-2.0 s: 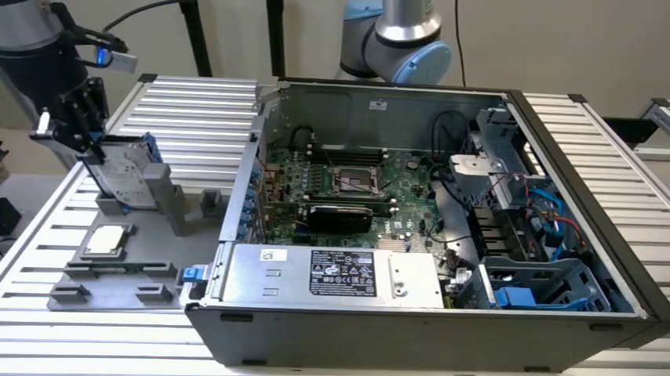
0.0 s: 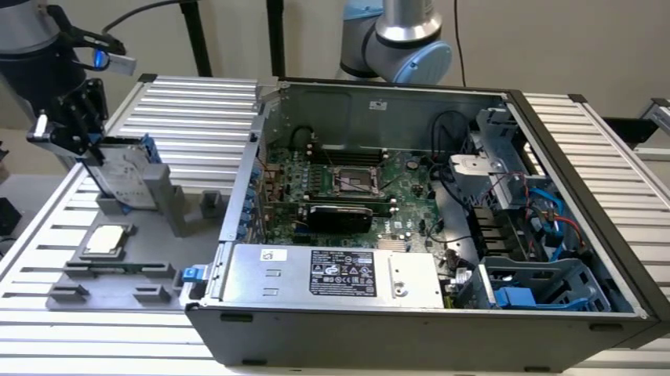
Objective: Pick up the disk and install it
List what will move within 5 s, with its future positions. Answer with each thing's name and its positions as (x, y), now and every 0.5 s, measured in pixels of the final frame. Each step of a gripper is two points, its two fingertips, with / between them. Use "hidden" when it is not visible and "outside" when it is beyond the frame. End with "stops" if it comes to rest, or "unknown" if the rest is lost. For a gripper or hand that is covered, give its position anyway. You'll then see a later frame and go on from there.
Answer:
hard disk in blue caddy: (128, 173) (128, 173) (127, 172) (127, 171) (125, 169) (124, 164) (121, 155) (120, 143) (119, 131) (119, 118) (118, 106)
gripper: (100, 164)/(100, 164) (101, 162)/(101, 162) (101, 162)/(101, 162) (101, 161)/(101, 161) (99, 158)/(99, 158) (97, 152)/(97, 152) (94, 143)/(94, 143) (89, 131)/(89, 131) (85, 116)/(85, 116) (86, 101)/(86, 101) (92, 85)/(92, 85)

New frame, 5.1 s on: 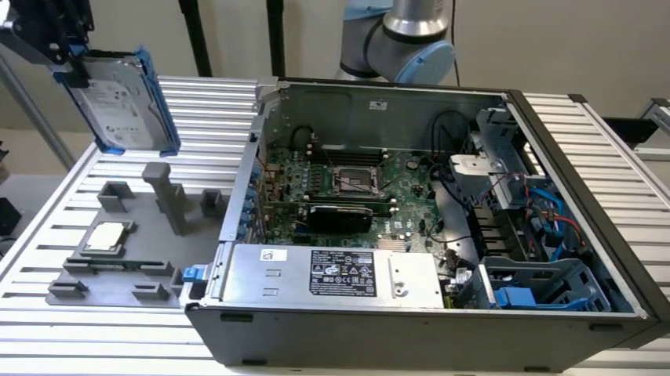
hard disk in blue caddy: (118, 103) (127, 89) (136, 74) (147, 67) (160, 64) (178, 66) (197, 70) (216, 73) (236, 77) (259, 81) (283, 85)
gripper: (94, 82)/(94, 82) (108, 66)/(108, 66) (120, 49)/(120, 49) (135, 37)/(135, 37) (153, 36)/(153, 36) (173, 38)/(173, 38) (196, 43)/(196, 43) (219, 48)/(219, 48) (242, 53)/(242, 53) (266, 59)/(266, 59) (291, 64)/(291, 64)

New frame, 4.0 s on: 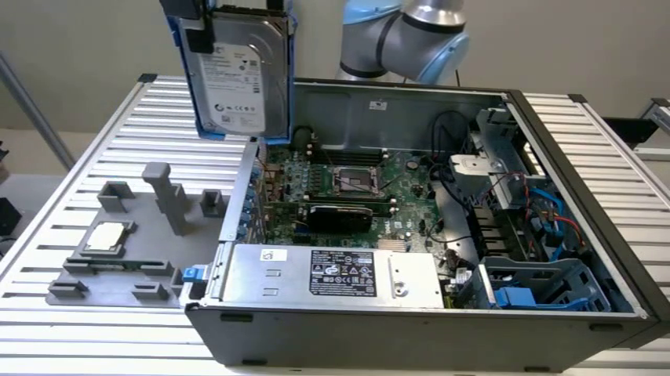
hard disk in blue caddy: (236, 77) (259, 81) (283, 85) (308, 90) (333, 96) (357, 102) (379, 108) (401, 114) (422, 121) (446, 129) (469, 136)
gripper: (242, 53)/(242, 53) (266, 59)/(266, 59) (291, 64)/(291, 64) (322, 71)/(322, 71) (346, 76)/(346, 76) (372, 83)/(372, 83) (395, 89)/(395, 89) (417, 97)/(417, 97) (439, 105)/(439, 105) (461, 114)/(461, 114) (484, 122)/(484, 122)

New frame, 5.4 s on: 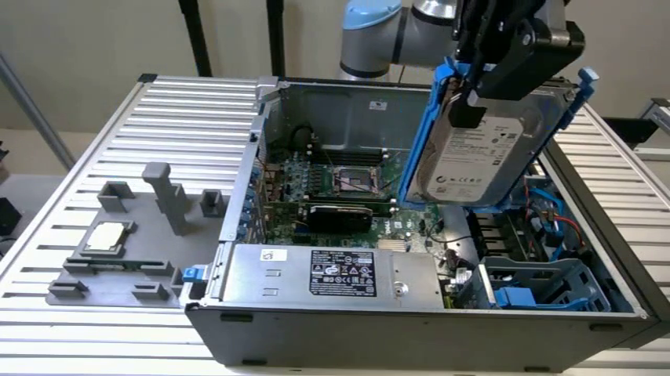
hard disk in blue caddy: (486, 142) (505, 150) (527, 161) (550, 174) (567, 186) (585, 197) (593, 202) stops
gripper: (502, 130)/(502, 130) (524, 140)/(524, 140) (546, 152)/(546, 152) (566, 165)/(566, 165) (590, 179)/(590, 179) (618, 190)/(618, 190) (631, 192)/(631, 192) stops

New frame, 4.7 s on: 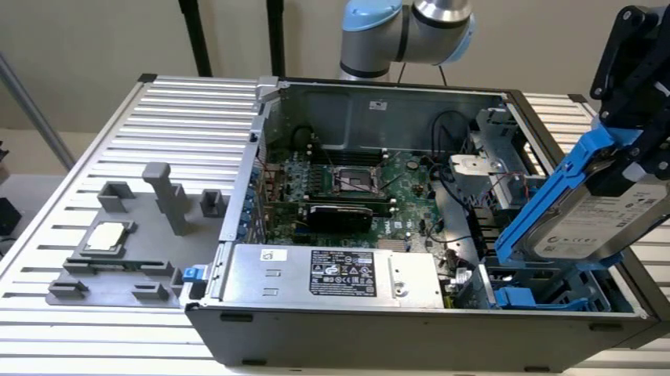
hard disk in blue caddy: (597, 202) (597, 202) (597, 202) (596, 204) (594, 212) (591, 217) (589, 222) (586, 226) (583, 229) (580, 232) (577, 235)
gripper: (632, 192)/(632, 192) (632, 192)/(632, 192) (632, 192)/(632, 192) (630, 194)/(630, 194) (627, 200)/(627, 200) (623, 207)/(623, 207) (620, 212)/(620, 212) (618, 214)/(618, 214) (614, 217)/(614, 217) (610, 220)/(610, 220) (608, 222)/(608, 222)

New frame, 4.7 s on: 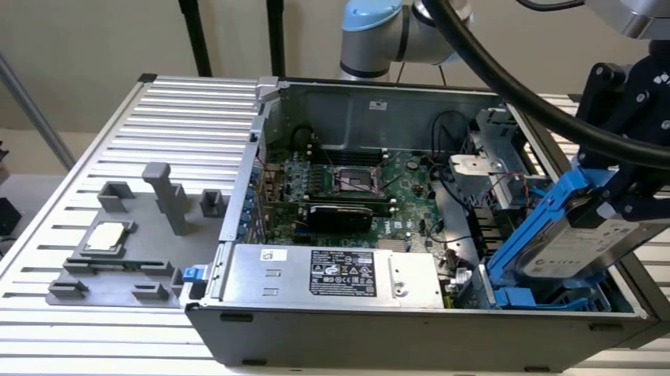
hard disk in blue caddy: (579, 233) (576, 236) (572, 240) (567, 244) (562, 248) (557, 252) (552, 256) (546, 260) (541, 264) (537, 268) (534, 270)
gripper: (609, 221)/(609, 221) (607, 223)/(607, 223) (603, 227)/(603, 227) (596, 230)/(596, 230) (588, 234)/(588, 234) (582, 239)/(582, 239) (576, 243)/(576, 243) (569, 247)/(569, 247) (564, 250)/(564, 250) (559, 255)/(559, 255) (555, 259)/(555, 259)

